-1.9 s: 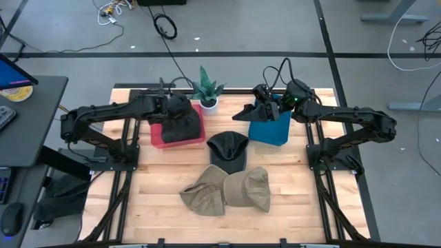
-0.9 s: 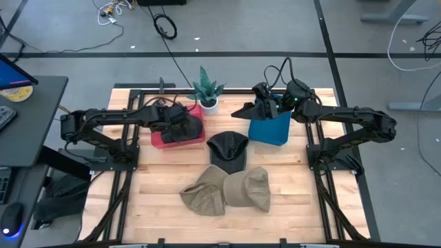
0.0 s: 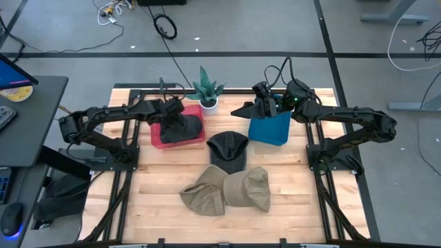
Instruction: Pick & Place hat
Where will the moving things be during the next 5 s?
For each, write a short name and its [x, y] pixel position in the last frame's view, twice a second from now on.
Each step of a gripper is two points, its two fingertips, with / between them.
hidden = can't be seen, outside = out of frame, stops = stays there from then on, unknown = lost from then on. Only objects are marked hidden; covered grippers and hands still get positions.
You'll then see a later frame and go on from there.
black baseball cap: [228, 152] [228, 152] [228, 152] [228, 152] [228, 152] [228, 152] [228, 152] [228, 152] [228, 152] [227, 147] [227, 133]
robot's left gripper: [174, 120]/[175, 120] [172, 116]/[174, 117] [172, 118]/[179, 121] [169, 109]/[177, 113] [177, 121]/[183, 122] [180, 126]/[186, 130] [182, 126]/[189, 131] [183, 127]/[190, 133] [183, 127]/[189, 133] [184, 127]/[190, 132] [191, 123]/[196, 128]
robot's right gripper: [238, 113]/[232, 114] [238, 113]/[232, 114] [239, 113]/[232, 113] [242, 116]/[234, 117] [249, 122]/[240, 122] [254, 138]/[257, 136] [251, 153]/[258, 154] [243, 154]/[251, 155] [237, 156]/[243, 157] [241, 155]/[241, 155] [243, 139]/[243, 139]

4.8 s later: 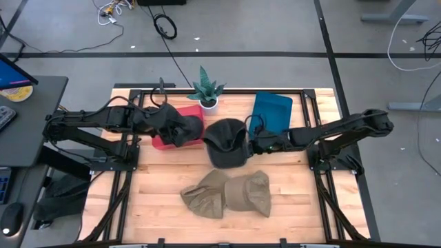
black baseball cap: [226, 143] [228, 118] [228, 100] [225, 99] [222, 101] [220, 102] [220, 102] [217, 105] [219, 106] [209, 122] [195, 128]
robot's left gripper: [186, 126]/[192, 131] [199, 114]/[203, 116] [202, 105]/[202, 99] [214, 102]/[212, 94] [212, 99]/[211, 90] [212, 98]/[211, 91] [211, 94]/[211, 94] [210, 94]/[210, 94] [210, 91]/[210, 91] [209, 105]/[209, 105] [196, 122]/[196, 122]
robot's right gripper: [241, 146]/[241, 146] [248, 125]/[248, 124] [255, 103]/[256, 102] [251, 99]/[251, 99] [245, 102]/[245, 102] [242, 102]/[242, 102] [242, 103]/[242, 102] [243, 104]/[247, 97] [245, 118]/[252, 104] [269, 110]/[278, 98] [270, 114]/[278, 105]

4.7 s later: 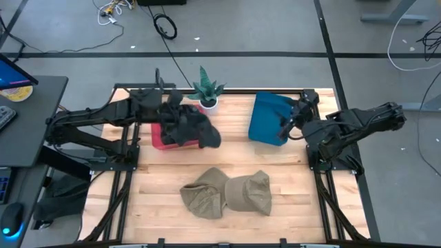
black baseball cap: [202, 130] [190, 128] [186, 125] [185, 124] [184, 124] stops
robot's left gripper: [206, 116]/[206, 116] [193, 121]/[193, 121] [189, 122]/[189, 122] [186, 124]/[186, 124] [176, 126]/[176, 126] [174, 123]/[174, 123] [176, 128]/[176, 128] [174, 123]/[174, 123] [174, 120]/[174, 120] [179, 122]/[179, 122] [173, 131]/[173, 131]
robot's right gripper: [273, 110]/[282, 100] [267, 116]/[274, 107] [261, 121]/[268, 112] stops

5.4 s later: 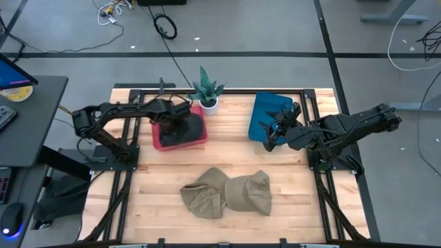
khaki baseball cap: [249, 193] [249, 193] [249, 193] [249, 193] [249, 193] [249, 193] [249, 193] [248, 192] [254, 182] [261, 171] [267, 158]
robot's left gripper: [173, 131]/[176, 132] [171, 125]/[180, 128] [189, 130]/[193, 133] [202, 139]/[203, 144] [206, 155]/[207, 161] stops
robot's right gripper: [259, 122]/[266, 113] [258, 123]/[265, 115] [269, 142]/[275, 135] [271, 180]/[279, 175] [273, 199]/[282, 194] [270, 195]/[280, 194] [262, 195]/[271, 196] [260, 192]/[264, 193] [259, 195]/[259, 195] [264, 187]/[265, 187] [267, 161]/[267, 160]

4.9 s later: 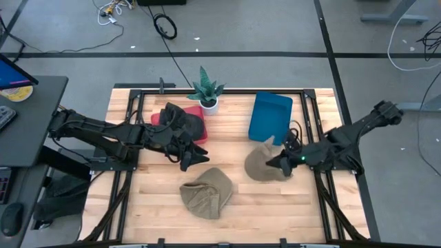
khaki baseball cap: [267, 162] [267, 140] [268, 129] [270, 120] [271, 114] stops
robot's right gripper: [267, 164]/[267, 163] [271, 142]/[271, 141] [272, 121]/[273, 120] [276, 111]/[276, 110] [278, 108]/[278, 107] [274, 109]/[274, 108] [274, 104]/[274, 103] [276, 105]/[277, 104] [275, 107]/[275, 106] [273, 107]/[274, 106] [277, 102]/[279, 98]

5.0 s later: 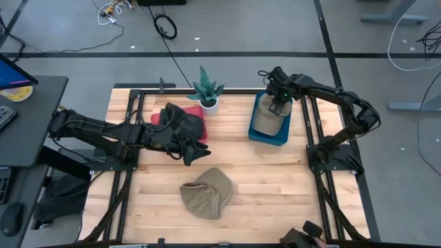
khaki baseball cap: [207, 194] [207, 194] [207, 194] [207, 194] [207, 194] [207, 194] [207, 194] [207, 194] [213, 196] [229, 180] [245, 165]
robot's left gripper: [208, 147]/[211, 153] [208, 147]/[211, 153] [194, 170]/[197, 175] [196, 180]/[197, 183] [190, 183]/[192, 187] [183, 177]/[188, 190] [188, 179]/[192, 194] [188, 179]/[191, 191] [199, 188]/[199, 188] [212, 173]/[212, 173] [222, 150]/[222, 151]
robot's right gripper: [277, 102]/[279, 98] [281, 105]/[287, 95] [278, 119]/[282, 112] [271, 121]/[275, 114] [268, 120]/[271, 112] [268, 120]/[271, 112] [268, 119]/[271, 112] [267, 118]/[271, 111] [266, 116]/[269, 109] [266, 117]/[269, 110] [266, 124]/[267, 118]

